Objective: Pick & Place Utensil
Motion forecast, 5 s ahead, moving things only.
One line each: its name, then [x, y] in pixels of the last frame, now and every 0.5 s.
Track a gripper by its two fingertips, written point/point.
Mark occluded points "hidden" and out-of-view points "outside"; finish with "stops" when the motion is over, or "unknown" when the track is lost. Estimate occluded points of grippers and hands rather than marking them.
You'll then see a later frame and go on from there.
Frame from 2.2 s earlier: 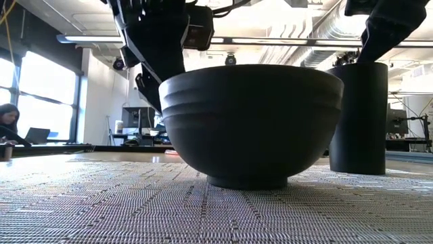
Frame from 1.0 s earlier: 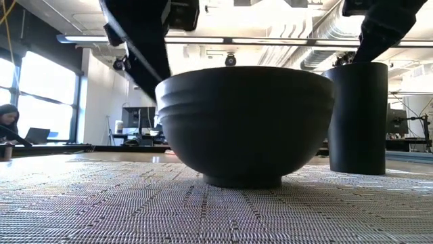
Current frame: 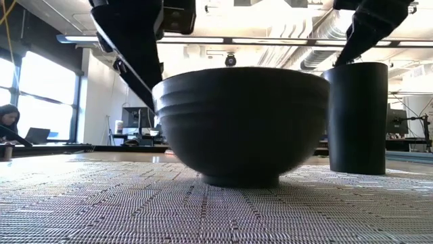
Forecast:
robot's left gripper: [161, 112]/[160, 92] [167, 81]/[171, 75] [164, 77]/[172, 77] [164, 77]/[171, 78] [163, 78]/[171, 78] [162, 79]/[168, 79] [161, 79]/[167, 78] [157, 77]/[162, 74] stops
robot's right gripper: [328, 78]/[328, 79] [313, 91]/[336, 97] [308, 131]/[335, 133] [312, 152]/[338, 155] [318, 158]/[334, 158] [319, 164]/[327, 164] [339, 164]/[340, 164] [349, 165]/[349, 165] [343, 160]/[349, 160] [340, 156]/[350, 156] [343, 166]/[351, 166]

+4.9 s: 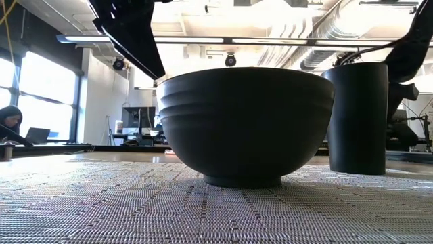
green-handled spoon: hidden hidden hidden hidden hidden [267, 38] [292, 48] [305, 74] [304, 90] [304, 102] [304, 102]
robot's left gripper: [158, 77]/[163, 74] [152, 47]/[159, 49] [136, 85]/[141, 85] [133, 84]/[138, 85] [127, 80]/[135, 82] [124, 84]/[123, 87] [132, 65]/[132, 56] [139, 28]/[125, 3] [140, 24]/outside [129, 33]/outside [121, 36]/[93, 1]
robot's right gripper: [343, 166]/[352, 166] [344, 170]/[347, 170] [339, 166]/[340, 166] [316, 125]/[316, 125] [272, 67]/[272, 68] [231, 59]/[232, 59] [270, 101]/[270, 101] [268, 132]/[269, 133] [258, 126]/[260, 130] [213, 55]/[224, 63] [210, 137]/[225, 135]

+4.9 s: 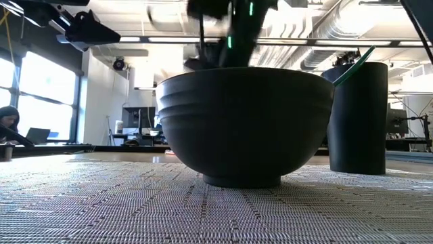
red chopsticks: [202, 152] [202, 152] [202, 152] [202, 152] [211, 105] [228, 56] [270, 20] [299, 3] hidden hidden hidden
robot's left gripper: [121, 36]/[93, 1] [123, 36]/[98, 5] [124, 37]/[100, 6] [124, 37]/[99, 6] [123, 36]/[96, 3] [122, 33]/outside [125, 35]/[109, 5] [131, 32]/[120, 2] [148, 21]/outside [169, 9]/outside [234, 27]/outside
robot's right gripper: [207, 121]/[222, 120] [224, 167]/[237, 166] [224, 167]/[228, 167] [226, 168]/[226, 167] [236, 136]/[236, 136] [285, 61]/[285, 61] [320, 32]/[320, 32] [341, 14]/[341, 14] outside [340, 41]/[340, 41] [345, 64]/[345, 64]

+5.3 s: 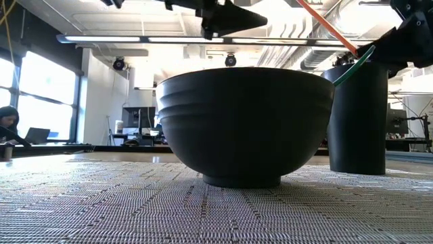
red chopsticks: [321, 20] [315, 27] [313, 37] [318, 51] [323, 65] [325, 73] stops
dark-handled fork: [78, 150] [78, 150] [78, 150] [78, 150] [78, 150] [78, 150] [78, 150] [78, 150] [79, 150] [86, 150] [116, 152]
robot's left gripper: [265, 22]/outside [276, 16]/outside [282, 26]/outside [284, 24]/outside [235, 9]/outside [136, 55]/[157, 48] [93, 101]/[123, 104] [82, 138]/[113, 135] [73, 143]/[104, 144] [71, 153]/[103, 155] [105, 152]/[136, 151]
robot's right gripper: [346, 69]/[346, 69] [337, 77]/[336, 77] [335, 78]/[332, 79] [336, 59]/[327, 65] [326, 14]/[317, 23] [325, 11]/[317, 21] outside outside outside outside outside

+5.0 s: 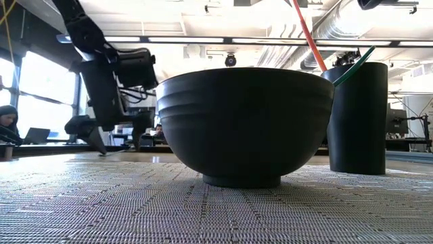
dark-handled fork: [116, 152] [120, 153] [120, 153] [120, 153] [122, 151] [133, 140] [157, 102] [183, 44] [200, 37] [212, 77] [216, 85]
robot's left gripper: [105, 152]/[136, 151] [116, 146]/[143, 147] [119, 152]/[138, 153] [117, 159]/[126, 159] [119, 158]/[125, 158] [132, 153]/[133, 153] [160, 96]/[160, 96] [177, 9]/[177, 9] [202, 42]/[202, 41] [215, 84]/[215, 83] [222, 97]/[222, 96]
robot's right gripper: outside outside outside outside outside outside outside [359, 21]/[350, 33] [354, 34]/[347, 44] [354, 35]/[347, 46] [357, 33]/[350, 45]

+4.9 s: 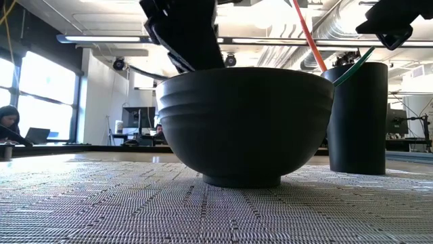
dark-handled fork: [216, 84] [215, 87] [214, 89] [212, 100] [208, 117] stops
robot's left gripper: [224, 93]/[224, 92] [225, 91]/[225, 90] [222, 96]/[222, 94] [220, 102]/[220, 101] [233, 88]/[236, 81] [197, 103]/[199, 102] [193, 108]/[196, 108] [178, 89]/[178, 88] [153, 63]/[153, 63] [136, 72]/[136, 72] [118, 73]/[118, 73]
robot's right gripper: [356, 34]/[349, 45] [357, 33]/[349, 44] [357, 32]/[350, 44] [357, 32]/[350, 44] [360, 32]/[351, 44] [352, 40]/[345, 48] [336, 57]/[333, 58] [357, 25]/[356, 25] [360, 15]/[360, 16] [351, 29]/[351, 29] [341, 43]/[341, 44]

